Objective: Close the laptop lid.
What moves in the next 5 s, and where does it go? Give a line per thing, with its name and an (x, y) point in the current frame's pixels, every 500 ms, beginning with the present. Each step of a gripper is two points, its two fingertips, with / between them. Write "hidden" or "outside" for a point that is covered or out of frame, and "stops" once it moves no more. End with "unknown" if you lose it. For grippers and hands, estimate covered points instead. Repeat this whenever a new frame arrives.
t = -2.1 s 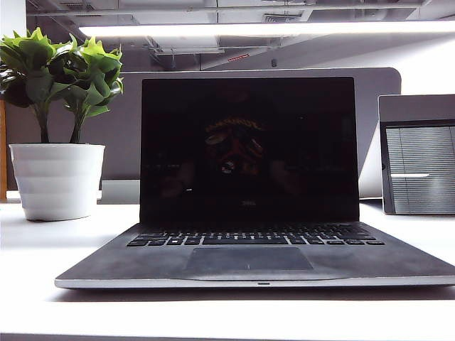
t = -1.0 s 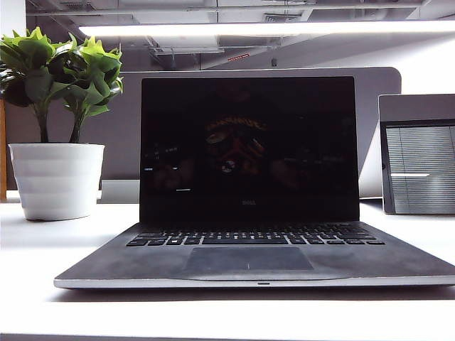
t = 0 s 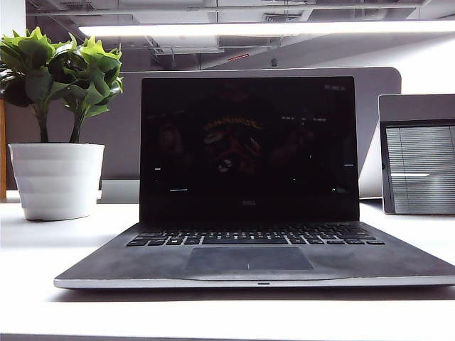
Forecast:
silver Dell laptop: (252, 190) (252, 190) (252, 190) (252, 190) (252, 190) (252, 188) (252, 185) (252, 181) (253, 180) (254, 193) (255, 246)
robot's left gripper: outside outside (121, 68)/(121, 68) (132, 82)/(132, 82) (151, 84)/(151, 84) (149, 89)/(149, 89) (150, 84)/(150, 84) (151, 83)/(151, 83) (145, 104)/(145, 104) (136, 122)/(136, 122) (119, 167)/(119, 167)
robot's right gripper: outside (381, 10)/(381, 10) (346, 90)/(346, 90) (338, 92)/(338, 92) (333, 93)/(333, 93) (332, 94)/(332, 94) (332, 93)/(332, 93) (332, 95)/(332, 95) (336, 106)/(336, 106) (330, 135)/(330, 135) (353, 201)/(353, 201)

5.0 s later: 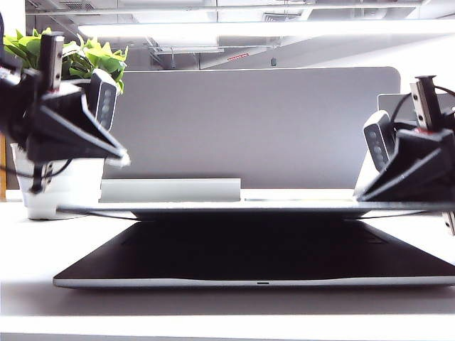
robot's left gripper: (120, 162)/(120, 162) (107, 211)/(107, 211) (95, 158)/(95, 158) outside outside outside outside outside outside stops
robot's right gripper: (353, 198)/(353, 198) (358, 212)/(358, 212) (343, 117)/(343, 117) outside outside stops

